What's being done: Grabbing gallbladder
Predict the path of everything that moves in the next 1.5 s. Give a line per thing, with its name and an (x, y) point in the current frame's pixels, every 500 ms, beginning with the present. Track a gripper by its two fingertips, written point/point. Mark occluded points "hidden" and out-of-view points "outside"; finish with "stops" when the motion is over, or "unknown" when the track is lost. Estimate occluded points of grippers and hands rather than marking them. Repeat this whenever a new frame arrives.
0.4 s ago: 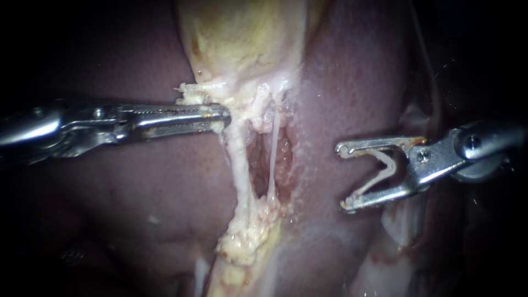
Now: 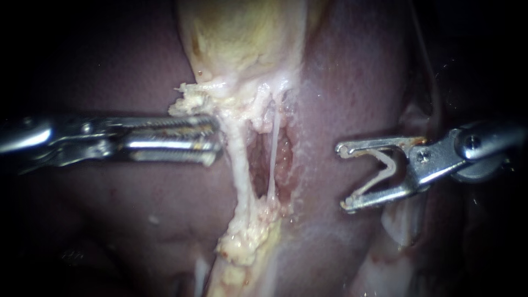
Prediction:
left gripper: (218, 125)/(217, 158) (161, 87)/(163, 172) (203, 72)/(214, 144) (217, 92)/(220, 114)

